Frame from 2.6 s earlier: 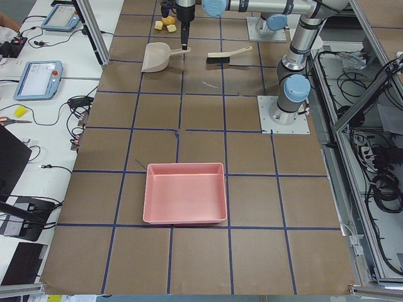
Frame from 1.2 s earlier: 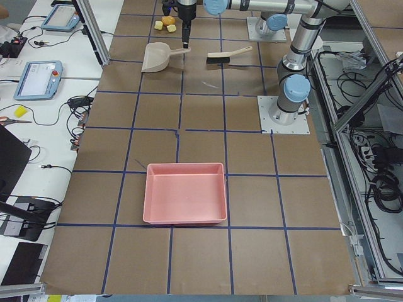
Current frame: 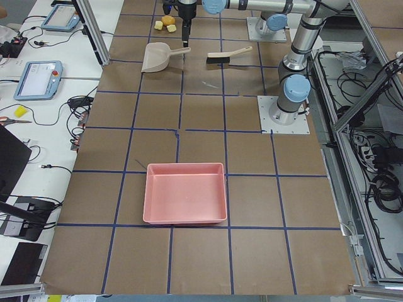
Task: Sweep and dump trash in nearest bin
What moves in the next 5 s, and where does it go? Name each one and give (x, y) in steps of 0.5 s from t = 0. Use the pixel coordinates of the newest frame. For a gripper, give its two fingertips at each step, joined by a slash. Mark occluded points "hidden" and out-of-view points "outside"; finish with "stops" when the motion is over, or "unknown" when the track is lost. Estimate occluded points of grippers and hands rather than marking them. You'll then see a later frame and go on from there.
robot's left gripper: (186, 48)/(188, 36) (186, 48)/(188, 37) (186, 49)/(188, 38) (186, 48)/(188, 36) (197, 46)/(198, 34) (209, 42)/(210, 31) (225, 43)/(224, 32) (237, 42)/(236, 33) (235, 46)/(234, 38) (237, 53)/(235, 46) (237, 56)/(236, 48)

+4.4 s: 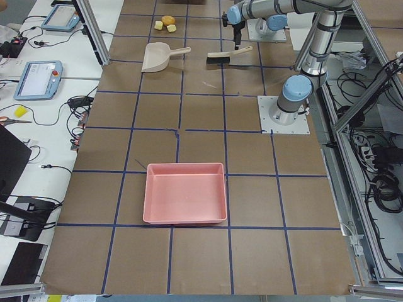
beige hand brush with black bristles: (225, 56) (225, 56) (225, 56) (225, 56) (225, 55) (225, 55) (225, 53) (224, 52) (223, 51) (215, 54) (207, 57)
robot's left gripper: (236, 51)/(235, 43) (237, 56)/(236, 49) (239, 55)/(238, 48) (241, 54)/(240, 47) (241, 56)/(240, 49) (241, 56)/(240, 51) (240, 53)/(240, 51) (242, 52)/(242, 49) (240, 52)/(240, 50) (235, 54)/(235, 52) (227, 58)/(227, 55)
robot's right gripper: outside outside outside outside outside outside outside outside (176, 3)/outside (165, 14)/(165, 6) (162, 24)/(161, 16)

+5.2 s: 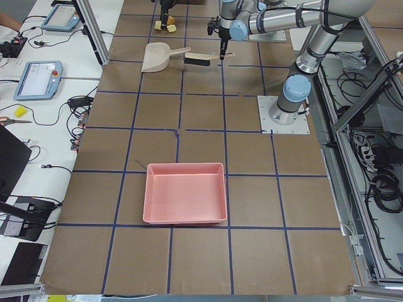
beige hand brush with black bristles: (204, 59) (199, 63) (195, 68) (192, 70) (191, 69) (190, 69) (190, 68) (189, 64) (187, 58) (182, 47) (179, 38)
beige dustpan: (159, 56) (159, 56) (159, 56) (159, 56) (159, 56) (158, 55) (155, 45) (154, 22) (157, 5) (165, 1) (167, 2)
robot's left gripper: (222, 60)/(222, 57) (212, 68)/(212, 65) (211, 71)/(211, 67) (210, 71)/(210, 68) (208, 70)/(209, 67) (208, 70)/(208, 67) (208, 70)/(208, 67) (206, 66)/(207, 63) (205, 61)/(206, 58) (199, 49)/(199, 46) (194, 39)/(194, 36)
robot's right gripper: (163, 30)/(163, 22) (172, 45)/(172, 37) (177, 53)/(177, 45) (180, 57)/(180, 49) (181, 58)/(181, 52) (181, 56)/(181, 53) (176, 47)/(176, 44) (173, 18)/(173, 15) outside outside outside

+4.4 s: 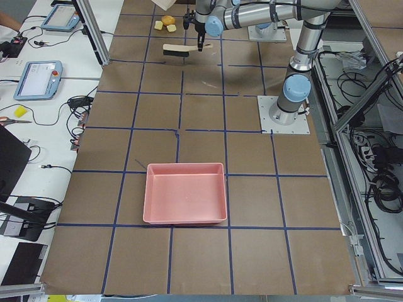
beige hand brush with black bristles: (183, 49) (179, 40) (176, 32) (174, 28) (174, 28) (174, 28) (173, 28) stops
beige dustpan: (164, 1) (166, 2) (168, 3) (168, 5) (167, 8) stops
robot's left gripper: (200, 52)/(201, 49) (195, 41)/(196, 38) (190, 33)/(191, 30) (189, 29)/(189, 26) (189, 29)/(190, 27) (189, 31)/(190, 28) (186, 30)/(187, 27) stops

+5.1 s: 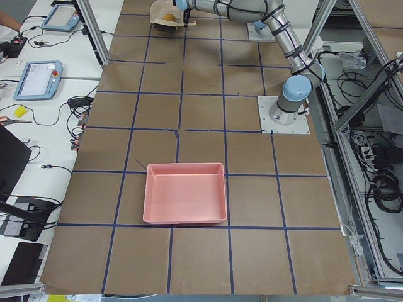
beige hand brush with black bristles: (171, 25) (173, 24) (175, 23) (176, 21) (177, 19) (178, 17) stops
orange-brown oval lump: (169, 19) (169, 17) (170, 16) (170, 14) stops
robot's left gripper: (185, 28)/(186, 26) (187, 28)/(188, 26) (188, 27)/(189, 24) (190, 24)/(190, 22) (191, 24)/(192, 21) (192, 22)/(193, 19) stops

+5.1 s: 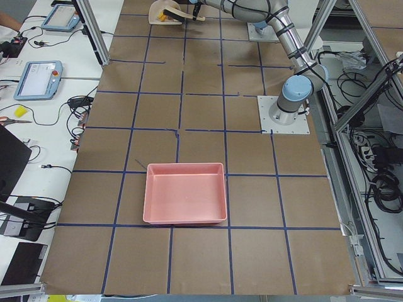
beige hand brush with black bristles: (180, 15) (180, 11) (180, 8) (174, 10) (164, 22) (155, 34) (164, 56) (174, 74) (187, 64) (192, 61) (196, 59)
robot's left gripper: (194, 21)/(195, 19) (194, 17)/(195, 15) (194, 14)/(195, 12) (188, 16)/(189, 14) (178, 20)/(179, 18) (172, 37)/(173, 34) (181, 63)/(182, 60) (192, 78)/(193, 75) (203, 68)/(204, 65) (214, 59)/(214, 56) (214, 56)/(215, 53)

